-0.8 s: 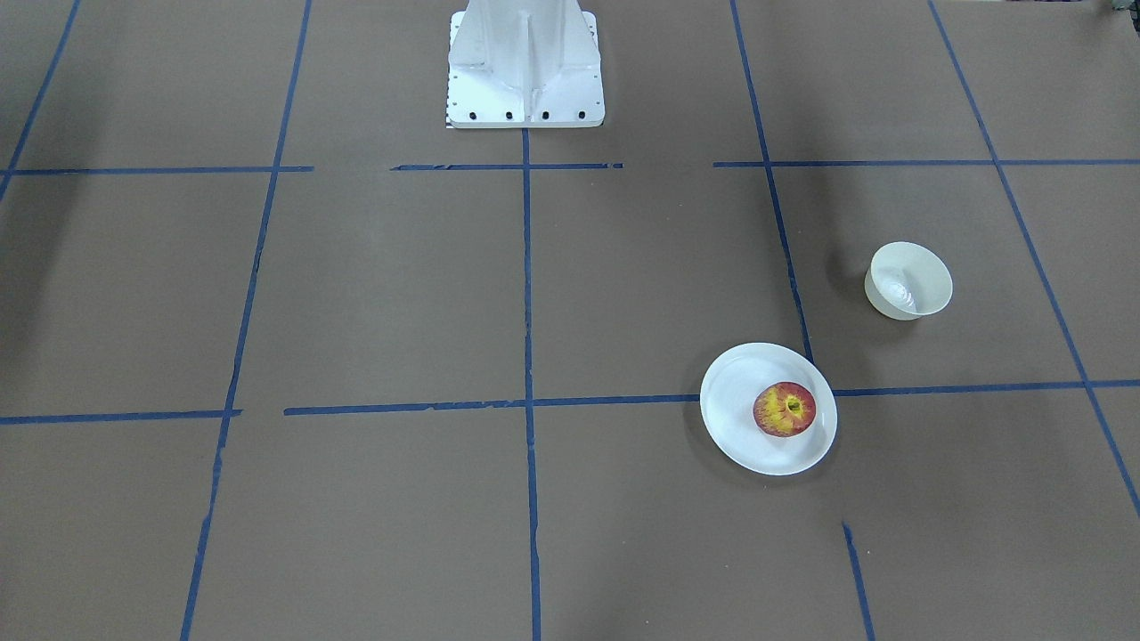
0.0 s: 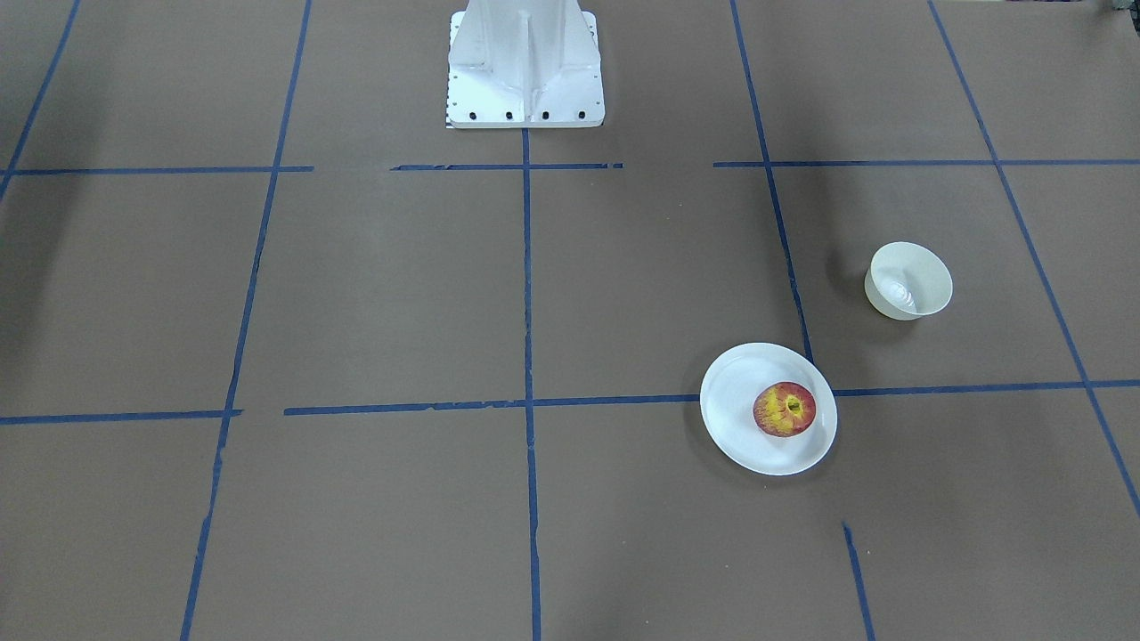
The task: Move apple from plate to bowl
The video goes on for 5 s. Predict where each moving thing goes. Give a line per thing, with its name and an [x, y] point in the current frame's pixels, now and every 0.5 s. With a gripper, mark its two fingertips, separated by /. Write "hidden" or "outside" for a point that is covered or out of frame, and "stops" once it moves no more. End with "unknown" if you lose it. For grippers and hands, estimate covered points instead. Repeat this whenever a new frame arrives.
red-yellow apple: [784, 410] [784, 410] [784, 410] [784, 410] [785, 410] [786, 410] [811, 401] [889, 372] [908, 340] [922, 307] [936, 274]
robot's left gripper: outside outside/[1105, 266] [964, 355]/[895, 351] [860, 394]/[795, 400] [824, 405]/[763, 413] [814, 407]/[753, 415] [814, 411]/[768, 417] [903, 378]/[851, 382] [994, 302]/[941, 303] [1001, 285]/[955, 289] [958, 277]/[915, 281]

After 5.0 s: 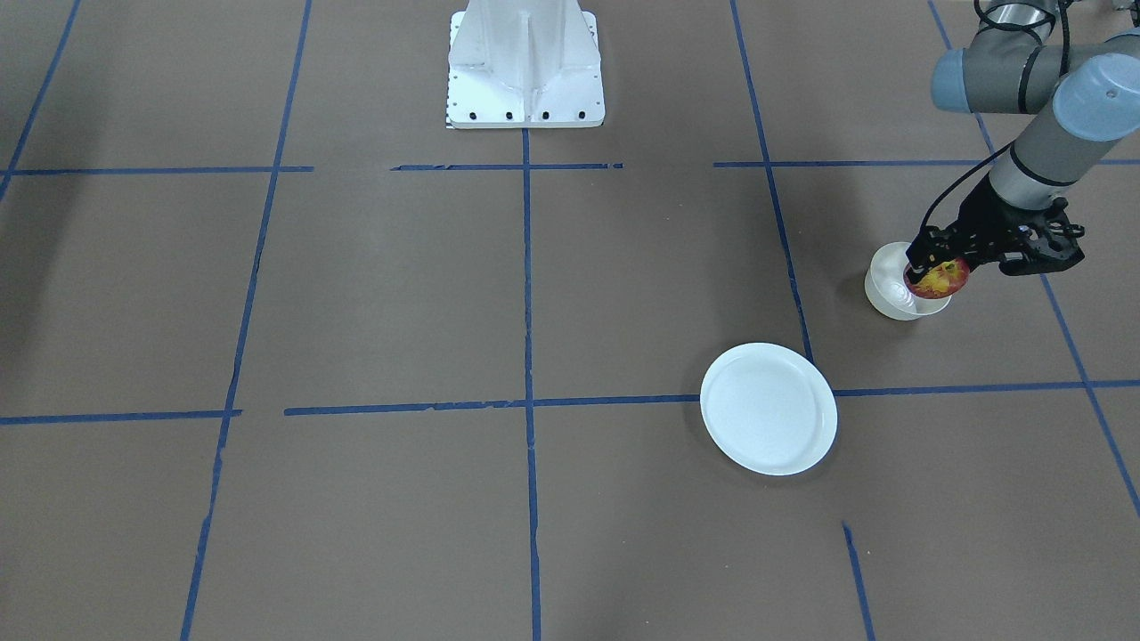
red-yellow apple: [937, 272] [919, 269] [910, 271] stops
robot's left gripper: [957, 277]/[913, 281] [938, 273]/[896, 277] [942, 270]/[890, 275] [948, 269]/[891, 271] [1057, 281]/[988, 274] outside/[1138, 236] outside stops

